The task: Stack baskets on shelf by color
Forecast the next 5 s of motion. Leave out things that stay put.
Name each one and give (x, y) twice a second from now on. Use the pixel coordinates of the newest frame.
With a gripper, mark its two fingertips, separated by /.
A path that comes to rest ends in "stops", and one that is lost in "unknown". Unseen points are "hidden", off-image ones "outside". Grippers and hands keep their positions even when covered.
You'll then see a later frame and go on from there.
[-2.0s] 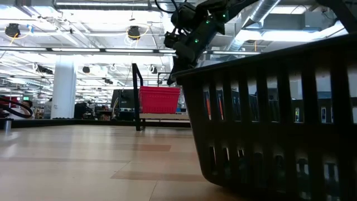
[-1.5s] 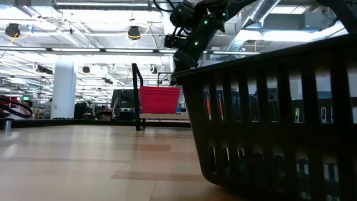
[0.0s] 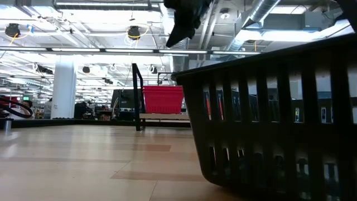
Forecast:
black slotted basket: (276, 123) (276, 123) (276, 123) (276, 123) (276, 123) (276, 123) (276, 123) (276, 123) (276, 123) (276, 123) (284, 119)
robot's right gripper: (167, 45)/(167, 45) (164, 87)/(164, 87) (163, 104)/(163, 104) (166, 104)/(166, 104) (169, 105)/(169, 105) (169, 96)/(169, 96) (197, 32)/(197, 32) outside (250, 30)/(251, 31) (298, 62)/(293, 66) (336, 101)/(329, 97)

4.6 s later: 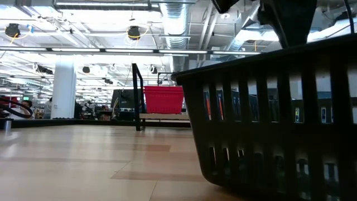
black slotted basket: (276, 123) (287, 118) (297, 114) (271, 112) (207, 27) (219, 19) (233, 55) (239, 69) (243, 73) (250, 81) (254, 87)
robot's right gripper: (300, 61)/(296, 65) (346, 110)/(337, 104) (318, 126)/(315, 123) (262, 85)/(262, 85) (215, 14)/(215, 14) (224, 27)/(224, 27) (231, 58)/(231, 58) (232, 57)/(232, 58) (232, 58)/(232, 58) (242, 72)/(242, 72) (241, 76)/(241, 76)

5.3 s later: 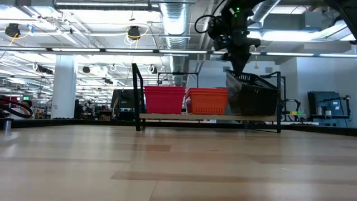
black slotted basket: (253, 88) (254, 102) (254, 102) (254, 102) (253, 102) (250, 103) stops
robot's right gripper: (239, 76)/(237, 77) (236, 76)/(234, 77) (239, 40)/(239, 40) (272, 85)/(272, 85) (267, 107)/(267, 107) (260, 108)/(260, 108) (238, 69)/(238, 69) (254, 32)/(254, 32) (287, 53)/(287, 53) (269, 76)/(269, 76) (273, 86)/(273, 86)

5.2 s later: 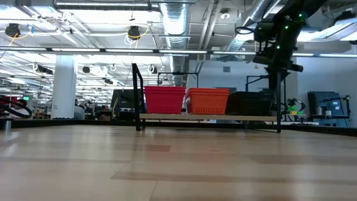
black slotted basket: (250, 103) (233, 102) (223, 102) (223, 102) (223, 102) (223, 102) (223, 102) (224, 102) (225, 102) stops
stack of red baskets: (164, 100) (145, 99) (134, 99) (134, 99) (134, 99) (134, 99) (134, 99) (135, 99) (136, 99) stops
stack of orange baskets: (208, 101) (190, 100) (177, 100) (177, 100) (177, 100) (177, 100) (177, 100) (178, 100) (180, 100) stops
black slotted basket: (250, 105) (233, 105) (223, 104) (223, 104) (223, 104) (223, 104) (223, 104) (224, 104) (225, 104) stops
wooden shelf with black frame: (207, 109) (188, 109) (177, 109) (177, 109) (177, 109) (177, 109) (177, 109) (178, 109) (180, 109) stops
robot's left gripper: outside outside outside (108, 6)/(108, 6) (91, 49)/(91, 49) (108, 60)/(108, 60) (99, 64)/(99, 64) (102, 76)/(102, 76) (117, 74)/(117, 74) (120, 73)/(120, 73) (105, 75)/(105, 75)
robot's right gripper: (268, 90)/(268, 90) (251, 91)/(251, 91) (243, 87)/(243, 87) (261, 60)/(261, 60) (266, 16)/(266, 16) (266, 15)/(266, 15) (264, 11)/(264, 11) (263, 10)/(263, 10) (263, 10)/(263, 10) (265, 15)/(265, 15) (273, 42)/(273, 42)

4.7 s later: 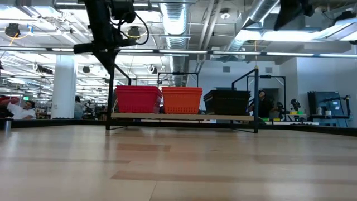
robot's left gripper: (113, 74)/(113, 74) (106, 73)/(106, 73) (101, 24)/(101, 24) (98, 24)/(98, 24) (92, 18)/(92, 18) (90, 13)/(90, 13) (97, 15)/(97, 15) (98, 27)/(98, 27) (111, 71)/(111, 71) (113, 76)/(113, 76) (114, 59)/(114, 59)
robot's right gripper: (273, 29)/(273, 29) (271, 48)/(271, 48) (264, 20)/(264, 20) outside outside outside outside outside outside outside outside

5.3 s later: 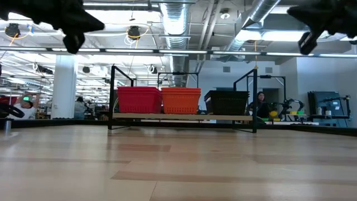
robot's left gripper: (106, 29)/(106, 29) (90, 30)/(90, 30) (88, 49)/(88, 48) (88, 48)/(88, 48) (83, 44)/(83, 44) (84, 44)/(84, 44) stops
robot's right gripper: (289, 9)/(289, 9) (287, 13)/(287, 13) (282, 26)/(281, 26) (281, 31)/(280, 33) (286, 38)/(284, 40) (292, 38)/(290, 39) (295, 20)/(294, 22) (295, 31)/(294, 33) (297, 44)/(295, 46) (298, 51)/(296, 52) (298, 51)/(296, 52)

